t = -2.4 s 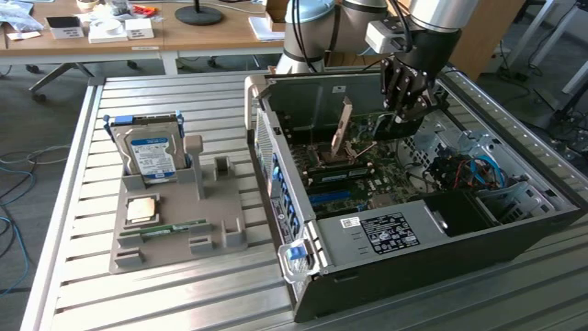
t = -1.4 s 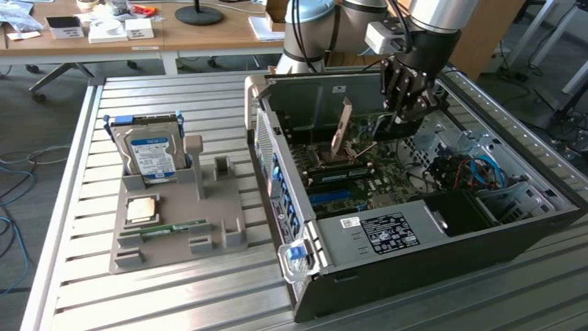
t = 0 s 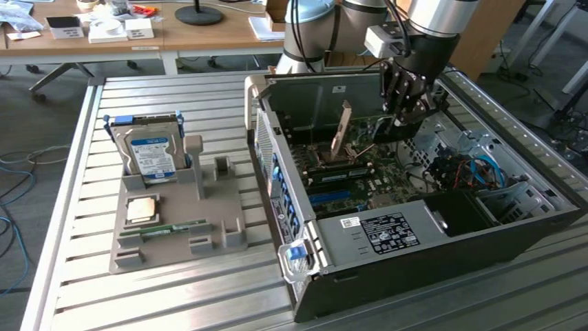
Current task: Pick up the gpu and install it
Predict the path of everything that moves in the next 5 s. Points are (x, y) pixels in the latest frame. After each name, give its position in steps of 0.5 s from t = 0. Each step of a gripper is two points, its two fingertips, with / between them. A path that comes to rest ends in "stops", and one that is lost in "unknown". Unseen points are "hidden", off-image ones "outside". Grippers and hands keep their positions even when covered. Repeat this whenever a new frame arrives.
graphics card with metal bracket: (376, 135) (376, 136) (375, 137) (375, 138) (375, 139) (374, 140) (373, 141) (370, 142) (368, 143) stops
gripper: (387, 123)/(392, 130) (388, 124)/(392, 130) (388, 124)/(392, 131) (388, 124)/(392, 131) (388, 126)/(393, 132) (387, 128)/(392, 134) (386, 128)/(390, 135) (382, 129)/(387, 136) (380, 131)/(385, 138) stops

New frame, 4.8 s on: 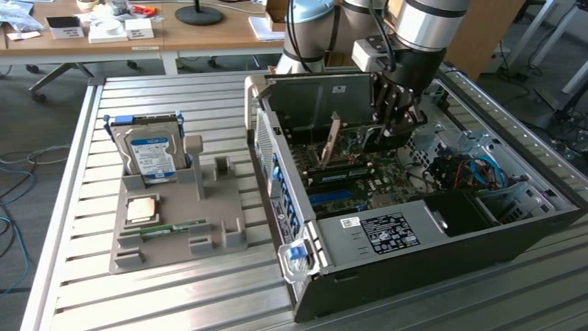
graphics card with metal bracket: (365, 145) (363, 146) (363, 146) (363, 146) (361, 147) (359, 148) (359, 149) (358, 151) (356, 154) stops
gripper: (378, 133)/(383, 139) (376, 134)/(380, 140) (376, 134)/(380, 140) (376, 134)/(380, 140) (374, 134)/(378, 141) (372, 135)/(377, 141) (373, 137)/(378, 143) (371, 139)/(376, 146) (369, 141)/(374, 148) stops

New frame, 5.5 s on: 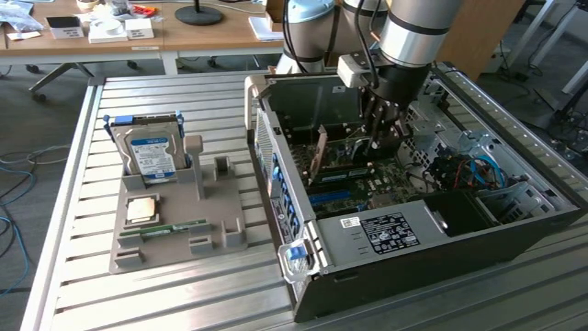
graphics card with metal bracket: (353, 157) (352, 159) (350, 161) (349, 163) (347, 166) (346, 168) (345, 169) (344, 171) (343, 172) stops
gripper: (367, 144)/(371, 151) (365, 146)/(370, 153) (364, 148)/(369, 155) (363, 151)/(367, 158) (361, 154)/(366, 161) (359, 157)/(363, 164) (359, 157)/(363, 164) (358, 159)/(362, 166) (357, 160)/(361, 167) stops

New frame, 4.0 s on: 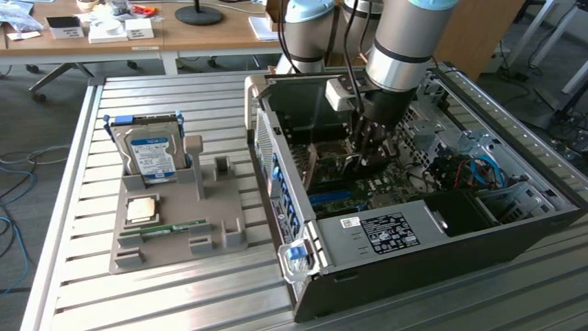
graphics card with metal bracket: (343, 172) (342, 174) (341, 175) (340, 177) (339, 179) (337, 179) (335, 180) stops
gripper: (357, 160)/(361, 167) (356, 161)/(360, 168) (355, 163)/(359, 170) (353, 165)/(357, 172) (352, 167)/(356, 174) (349, 168)/(353, 175) (348, 169)/(352, 176) (348, 170)/(352, 177) (345, 171)/(349, 178) stops

